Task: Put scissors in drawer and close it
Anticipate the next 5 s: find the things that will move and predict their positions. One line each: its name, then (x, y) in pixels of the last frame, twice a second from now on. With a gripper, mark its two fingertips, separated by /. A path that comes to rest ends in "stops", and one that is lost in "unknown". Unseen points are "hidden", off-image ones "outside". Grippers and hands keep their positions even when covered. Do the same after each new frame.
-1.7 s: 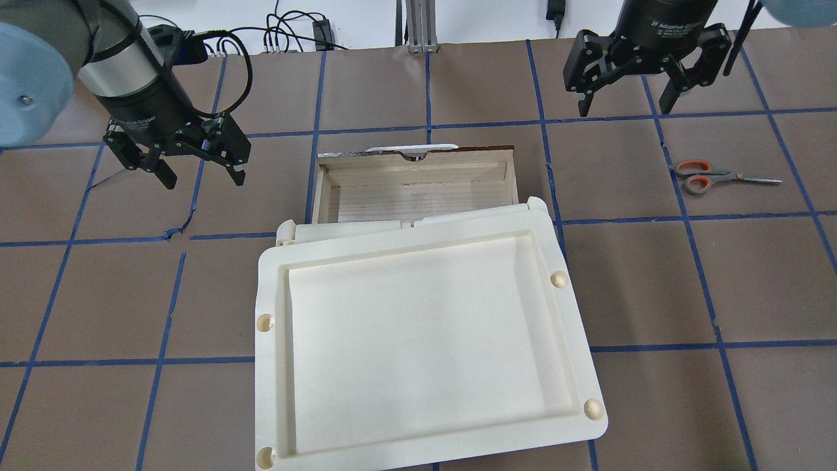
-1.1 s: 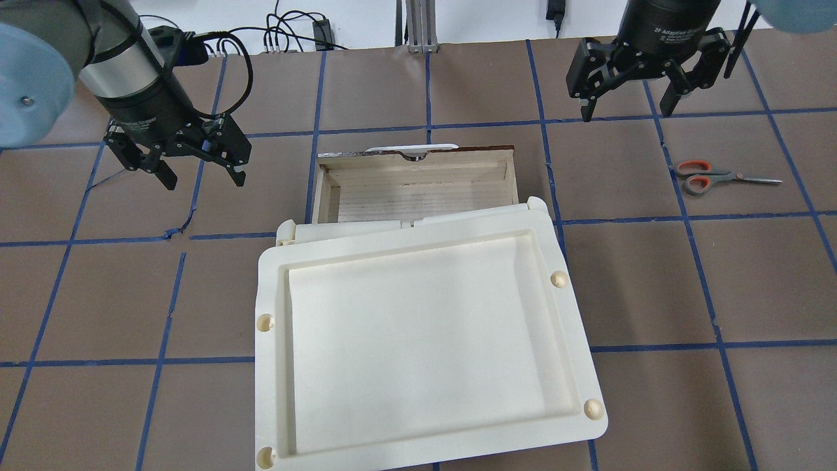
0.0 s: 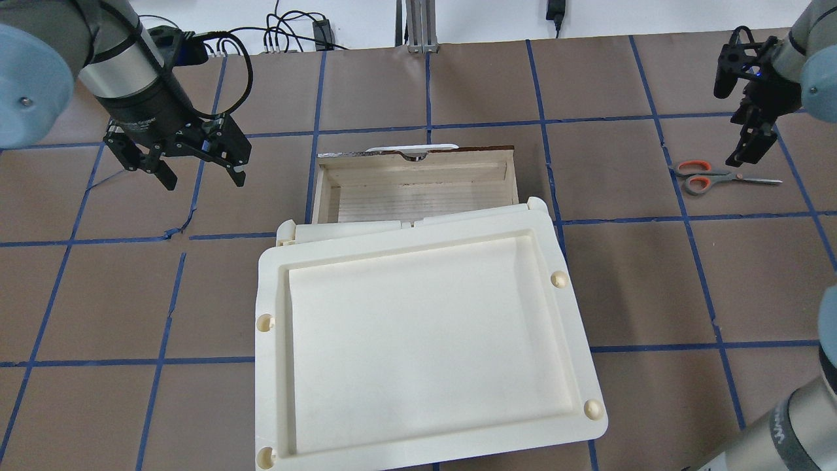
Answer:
orange and grey scissors: (722, 178) (722, 178) (722, 178) (722, 178) (723, 179) (725, 180) (725, 173) (650, 141) (560, 127) (453, 158) (406, 183)
robot's right gripper: (731, 161)/(737, 122) (744, 178)/(735, 139) (738, 188)/(726, 149) (736, 194)/(726, 157) (732, 192)/(725, 169) (729, 184)/(726, 171) (732, 155)/(730, 142) (677, 122)/(676, 107) (558, 132)/(558, 117) (459, 165)/(462, 150) (413, 195)/(416, 180)

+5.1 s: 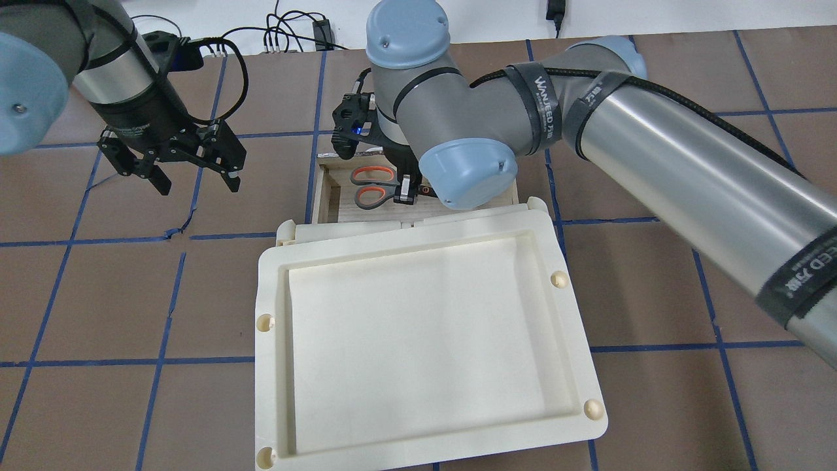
orange and grey scissors: (399, 188) (399, 195) (398, 201) (398, 205) stops
robot's left gripper: (171, 190)/(234, 186) (172, 190)/(235, 186) (172, 190)/(235, 186) (171, 192)/(234, 188) (171, 192)/(234, 189) (173, 193)/(236, 190) (173, 193)/(236, 190) (173, 193)/(236, 190) (166, 188)/(228, 184) (178, 160)/(235, 155) (239, 145)/(285, 139)
robot's right gripper: (411, 198)/(414, 183) (412, 206)/(415, 191) (410, 212)/(413, 198) (413, 213)/(415, 199) (414, 215)/(415, 201) (414, 217)/(415, 203) (413, 220)/(415, 204) (411, 215)/(416, 179) (464, 158)/(482, 115) (579, 120)/(631, 91) (585, 125)/(656, 119)

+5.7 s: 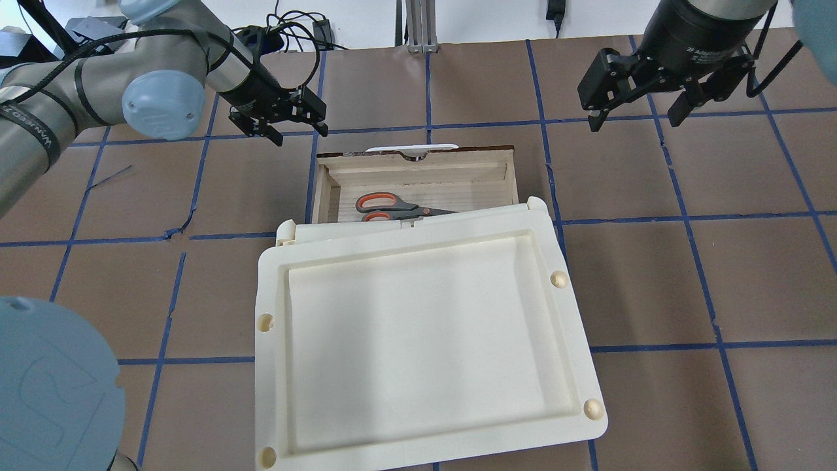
orange and grey scissors: (399, 209) (399, 209) (398, 211) (394, 215) (392, 226) hidden hidden hidden hidden hidden hidden
wooden drawer with white handle: (415, 195) (414, 195) (413, 196) (411, 201) (409, 212) (408, 228) (408, 245) (410, 260) hidden hidden hidden
robot's left gripper: (280, 140)/(321, 131) (292, 149)/(333, 138) (293, 165)/(334, 153) (292, 179)/(334, 165) (291, 196)/(334, 179) (290, 210)/(334, 192) (290, 230)/(335, 211) (288, 247)/(335, 226) (286, 254)/(334, 233) (285, 261)/(334, 239) (284, 266)/(333, 244)
robot's right gripper: (595, 125)/(668, 121) (601, 126)/(676, 119) (612, 127)/(688, 121) (613, 117)/(689, 111) (610, 110)/(685, 103) (610, 111)/(685, 104) (609, 113)/(683, 106) (607, 116)/(681, 109) (607, 116)/(680, 109) (612, 112)/(687, 106) (606, 118)/(682, 114)

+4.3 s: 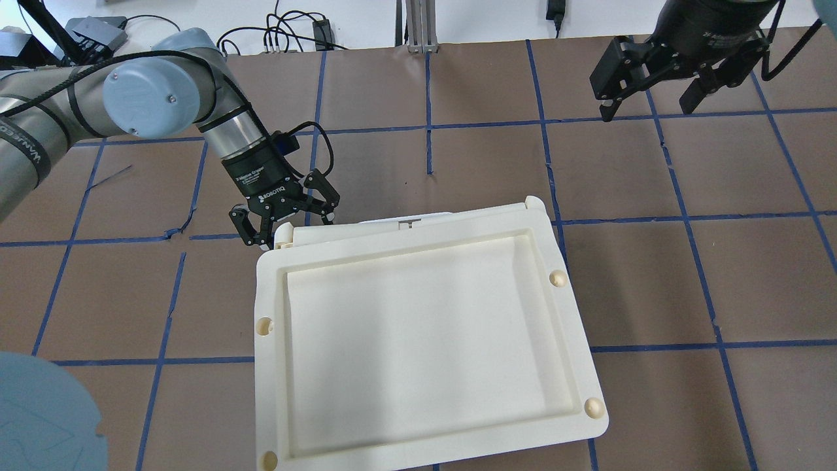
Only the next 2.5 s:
robot's left gripper: (285, 258)/(334, 236) (284, 266)/(333, 244) (283, 236)/(330, 215) (239, 180)/(290, 165) (192, 164)/(251, 150) (184, 167)/(245, 155)
robot's right gripper: (607, 115)/(680, 109) (612, 116)/(688, 110) (599, 105)/(675, 104) (587, 109)/(664, 107) stops

